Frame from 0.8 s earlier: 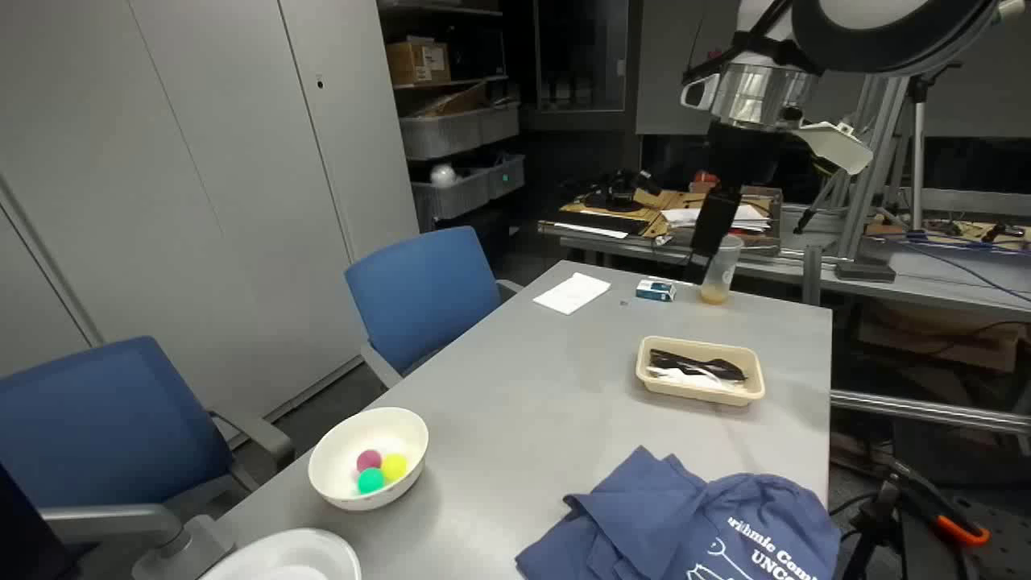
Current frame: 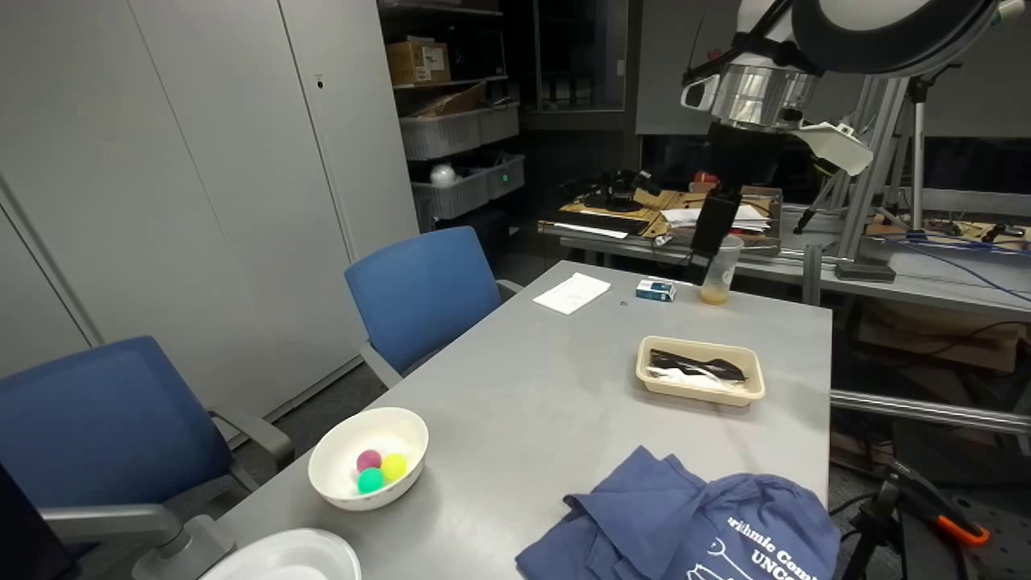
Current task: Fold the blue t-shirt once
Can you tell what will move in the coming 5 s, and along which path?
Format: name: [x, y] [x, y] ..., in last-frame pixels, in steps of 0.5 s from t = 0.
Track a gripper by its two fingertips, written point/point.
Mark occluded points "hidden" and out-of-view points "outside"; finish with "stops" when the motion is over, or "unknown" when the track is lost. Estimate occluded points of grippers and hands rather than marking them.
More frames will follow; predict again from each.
blue t-shirt: [689, 538] [689, 538] [689, 538] [689, 538] [689, 538] [689, 538] [689, 538] [689, 538] [685, 541] [677, 546] [662, 553]
gripper: [704, 256]/[694, 280] [703, 268]/[693, 295] [695, 344]/[683, 381] [668, 432]/[648, 480] [666, 438]/[645, 487] [663, 500]/[642, 559] [629, 569]/outside outside outside outside outside

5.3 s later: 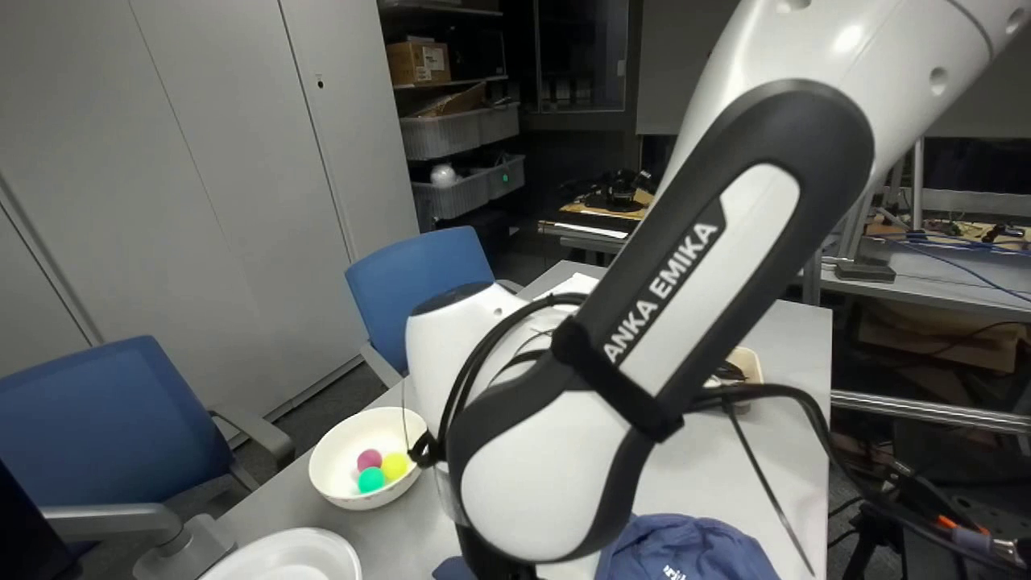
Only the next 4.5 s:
blue t-shirt: [631, 564] [626, 559] [636, 550] [649, 542] [657, 536] stops
gripper: outside [547, 566]/[547, 566] [654, 511]/[654, 511] [708, 501]/[704, 522] [707, 476]/[698, 529] [692, 433]/[681, 490] [689, 368]/[681, 422] [706, 321]/[707, 375] stops

